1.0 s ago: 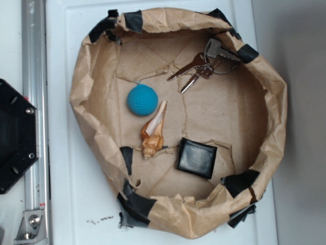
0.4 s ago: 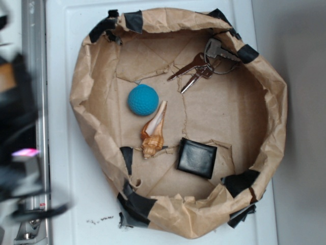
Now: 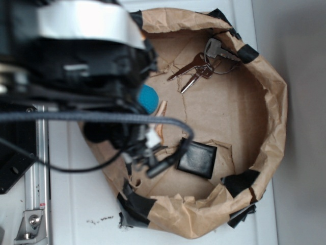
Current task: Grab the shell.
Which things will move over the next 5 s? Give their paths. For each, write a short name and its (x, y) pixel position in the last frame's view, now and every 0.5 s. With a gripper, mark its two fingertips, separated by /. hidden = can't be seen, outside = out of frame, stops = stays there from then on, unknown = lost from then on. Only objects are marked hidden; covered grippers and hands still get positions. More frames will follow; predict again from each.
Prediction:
orange spiral seashell: (153, 133) hidden (153, 133) (168, 132) (172, 130) (172, 130) (172, 130) (172, 130) (172, 130) (172, 130) (180, 129)
blue dimpled ball: (143, 100) hidden (143, 100) (154, 102) hidden hidden hidden (161, 101) (163, 101) (167, 101) (170, 102)
black robot gripper: (122, 84)/(139, 151) (148, 100)/(166, 162) (147, 113)/(163, 166) (161, 123)/(166, 156) (178, 115)/(177, 135) (168, 113)/(171, 143) (159, 111)/(164, 151) (149, 109)/(158, 159) (154, 102)/(164, 157) (160, 108)/(168, 153) (170, 117)/(177, 145)

